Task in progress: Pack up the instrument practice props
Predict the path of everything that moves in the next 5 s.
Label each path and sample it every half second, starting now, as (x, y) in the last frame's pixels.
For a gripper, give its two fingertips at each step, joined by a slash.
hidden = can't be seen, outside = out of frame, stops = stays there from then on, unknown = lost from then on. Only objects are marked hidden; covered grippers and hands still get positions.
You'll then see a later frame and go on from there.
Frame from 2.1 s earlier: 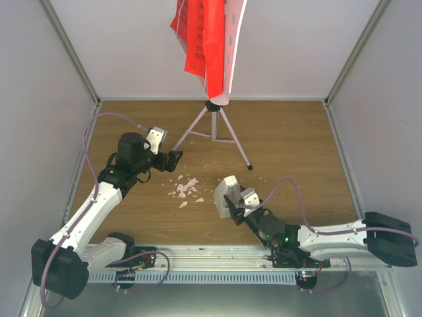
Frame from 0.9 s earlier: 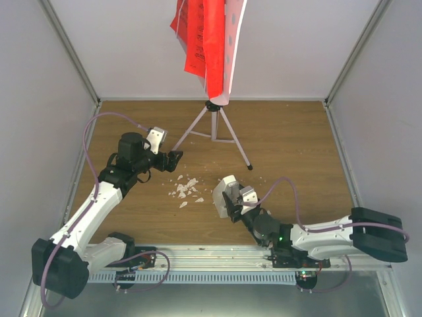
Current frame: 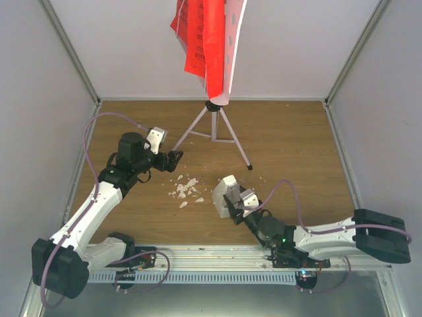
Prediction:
white metronome: (226, 196) (225, 196) (225, 196) (226, 196) (226, 196) (226, 196) (226, 196) (226, 195) (221, 191) (214, 183) (214, 179)
robot's left gripper: (161, 144)/(182, 153) (161, 144)/(182, 153) (161, 144)/(182, 153) (158, 143)/(180, 153) (193, 157)/(209, 175) (220, 164)/(231, 184) (229, 173)/(236, 190) (231, 175)/(236, 186) (220, 168)/(229, 177) (207, 160)/(219, 163) (206, 164)/(229, 169)
robot's right gripper: (224, 195)/(238, 187) (222, 196)/(237, 186) (221, 201)/(244, 186) (234, 187)/(258, 173) (255, 146)/(282, 142) (280, 153)/(303, 158) (281, 156)/(303, 160) (281, 156)/(303, 160) (280, 156)/(302, 160) (271, 163)/(290, 166) (247, 175)/(265, 174)

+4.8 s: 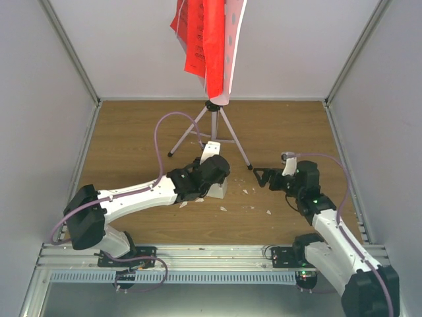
robot's left gripper: (208, 160)/(223, 162) (206, 169)/(229, 177) (190, 140)/(212, 151) (166, 133)/(191, 143) (162, 131)/(188, 142) stops
robot's right gripper: (254, 170)/(272, 170) (237, 187)/(254, 181) (222, 195)/(238, 187) (224, 188)/(242, 183) (222, 184)/(242, 176) (211, 195)/(231, 184) (210, 195)/(231, 186) (209, 195)/(229, 185) (211, 193)/(227, 185) (212, 192)/(226, 185) (214, 191)/(235, 181)

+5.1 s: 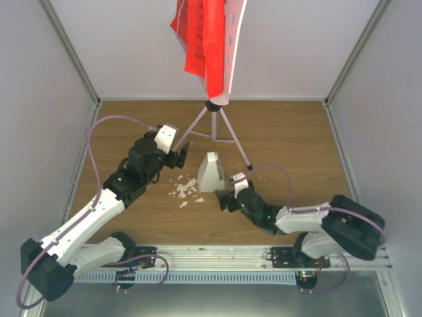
white metronome: (211, 174) (211, 174) (211, 174) (211, 174) (212, 173) (213, 173) (214, 172) (202, 175) (132, 171) (110, 176) (109, 178)
robot's left gripper: (162, 132)/(188, 143) (203, 143)/(229, 154) (206, 153)/(232, 158) (206, 157)/(229, 162) (207, 156)/(224, 161) (207, 156)/(225, 161) (210, 155)/(223, 158) (196, 157)/(209, 160) (118, 155)/(132, 153) (94, 162)/(108, 158) (93, 163)/(107, 158)
robot's right gripper: (216, 191)/(237, 181) (248, 174)/(270, 174) (250, 177)/(272, 177) (251, 180)/(273, 180) (253, 182)/(275, 182) stops

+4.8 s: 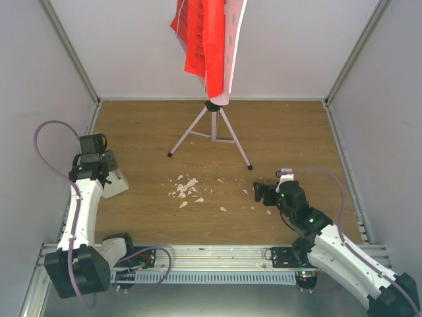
pink perforated music stand: (218, 81) (218, 81) (218, 81) (218, 81) (218, 81) (218, 81) (219, 81) (223, 83) (229, 85) stops
red music sheet: (183, 22) (183, 22) (183, 22) (183, 22) (183, 22) (183, 22) (180, 24) (178, 31) (179, 42) (181, 47) (182, 48)
red music sheet: (206, 44) (206, 44) (206, 44) (206, 44) (206, 44) (206, 44) (210, 44) (224, 49) (256, 52) (271, 53) (273, 53)
robot's left gripper: (93, 163)/(107, 158) (91, 161)/(107, 156) (86, 146)/(113, 136) (176, 104)/(191, 109) (191, 108)/(201, 115) (202, 110)/(208, 117) (206, 119)/(209, 122) (210, 131)/(212, 134) (222, 148)/(226, 149) (218, 156)/(232, 157) (178, 144)/(202, 147)
robot's right gripper: (255, 183)/(277, 184) (255, 183)/(278, 184) (254, 181)/(276, 181) (249, 168)/(270, 162) (248, 169)/(268, 161) (248, 172)/(268, 164) (248, 177)/(267, 169) (246, 178)/(265, 170) (246, 177)/(266, 171) (249, 176)/(269, 172) (247, 164)/(269, 164)

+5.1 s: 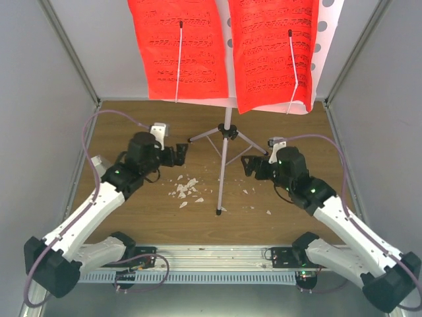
pink perforated music stand: (232, 85) (232, 85) (233, 84) (235, 82) (237, 77) stops
red music sheet: (182, 48) (182, 48) (182, 48) (187, 49) (196, 50) stops
red music sheet: (273, 53) (273, 53) (274, 53) (282, 50) (295, 44) stops
robot's left gripper: (164, 143)/(188, 145) (129, 131)/(155, 132) (120, 136)/(148, 136) (119, 136)/(147, 136) (119, 137)/(147, 137) (123, 136)/(150, 138) (127, 117)/(153, 125) (149, 95)/(166, 103) (154, 88)/(165, 94) (160, 84)/(166, 88) (165, 83)/(166, 84)
robot's right gripper: (242, 158)/(264, 159) (220, 154)/(237, 153) (216, 150)/(225, 149) (225, 149)/(228, 148) (231, 146)/(233, 144) (227, 154)/(244, 140) (228, 160)/(243, 150) (202, 132)/(215, 119) (195, 86)/(208, 82) (192, 74)/(202, 71) (192, 72)/(196, 71)

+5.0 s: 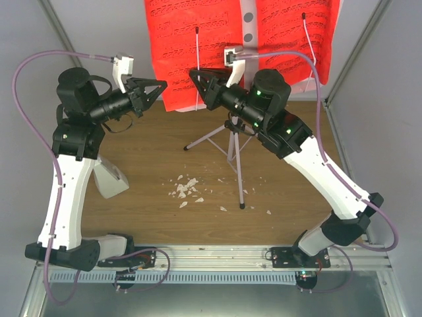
red music sheet: (196, 51) (183, 60) (166, 72) (145, 86) (146, 105) (161, 122) (157, 119) (142, 133) (146, 134) stops
robot's left gripper: (165, 83)/(166, 84) (155, 79)/(155, 80) (123, 87)/(123, 87) (121, 118)/(122, 117) (133, 132)/(134, 131) (155, 133)/(156, 133) (145, 137)/(145, 137) (135, 145)/(136, 145) (127, 146)/(131, 145) (112, 116)/(133, 112) (133, 107)/(151, 110)
robot's right gripper: (192, 72)/(196, 71) (197, 72)/(197, 72) (197, 71)/(198, 71) (197, 79)/(211, 74) (205, 98)/(222, 81) (210, 131)/(218, 103) (224, 158)/(237, 135) (247, 164)/(272, 156) (254, 161)/(279, 157) (257, 164)/(282, 160) (270, 147)/(296, 148)

